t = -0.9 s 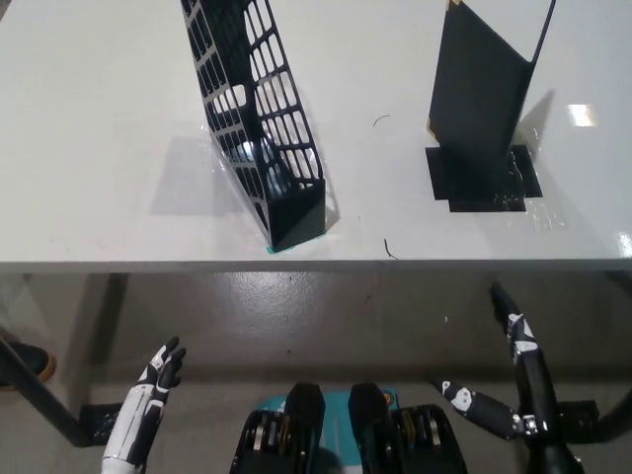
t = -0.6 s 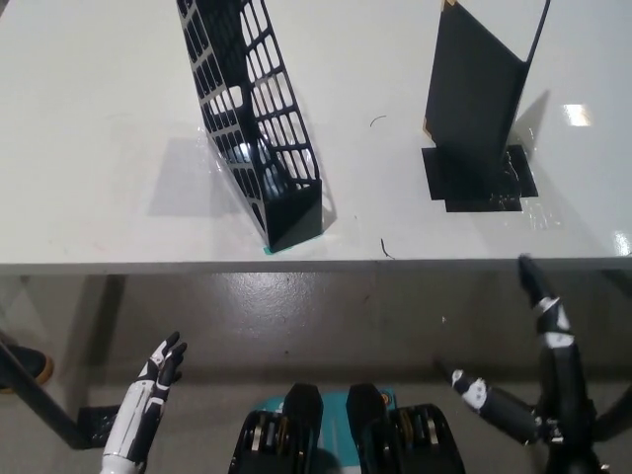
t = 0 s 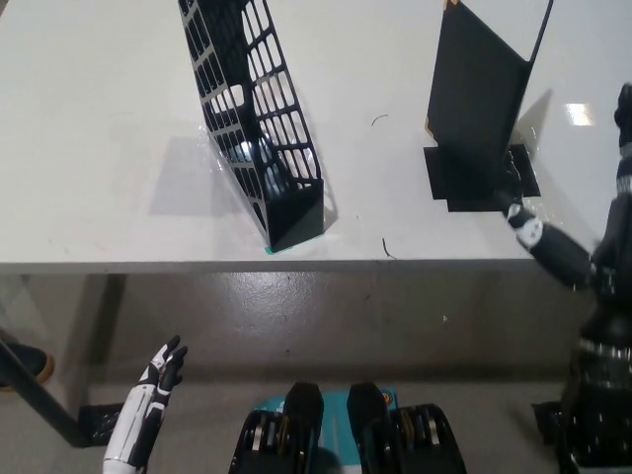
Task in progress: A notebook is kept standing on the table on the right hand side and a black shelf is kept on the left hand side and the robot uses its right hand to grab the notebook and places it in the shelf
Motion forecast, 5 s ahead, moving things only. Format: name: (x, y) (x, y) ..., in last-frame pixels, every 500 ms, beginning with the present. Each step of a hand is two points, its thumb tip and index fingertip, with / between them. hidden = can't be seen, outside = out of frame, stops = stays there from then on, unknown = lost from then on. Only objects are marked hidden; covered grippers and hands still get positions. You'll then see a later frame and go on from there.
black notebook: (480, 93) (480, 93) (480, 93) (488, 89) (503, 68) (497, 16) (439, 0) (360, 0) (294, 14) (283, 23) (259, 73)
left robot hand: (186, 348)/(178, 337) (188, 355)/(180, 344) (180, 370)/(172, 358) (176, 373)/(168, 362) (175, 375)/(165, 364) (175, 375)/(165, 365) (174, 376)/(165, 366) (176, 379)/(168, 368) (180, 383)/(173, 372) stops
right robot hand: (497, 193)/(627, 85) (481, 133)/(596, 40) (437, 126)/(535, 56) (487, 57)/(550, 37) (521, 11)/(574, 12) (528, 0)/(587, 0) (478, 0)/(530, 0) (384, 0)/(432, 0) (311, 0)/(354, 0) (296, 0)/(338, 0) (243, 0)/(295, 0)

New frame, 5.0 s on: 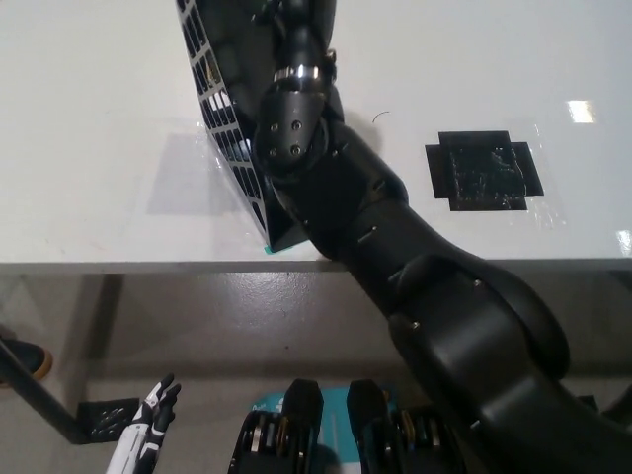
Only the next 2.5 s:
black notebook: (259, 73) (253, 117) stops
left robot hand: (179, 385)/(173, 374) (179, 382)/(172, 371) (179, 381)/(172, 370) (179, 382)/(173, 371) (180, 380)/(173, 369) (182, 368)/(174, 356)
right robot hand: (243, 0)/(295, 0) (182, 11)/(270, 0) (209, 10)/(296, 0) (316, 58)/(411, 0) (403, 217)/(502, 121) (421, 355)/(502, 255)

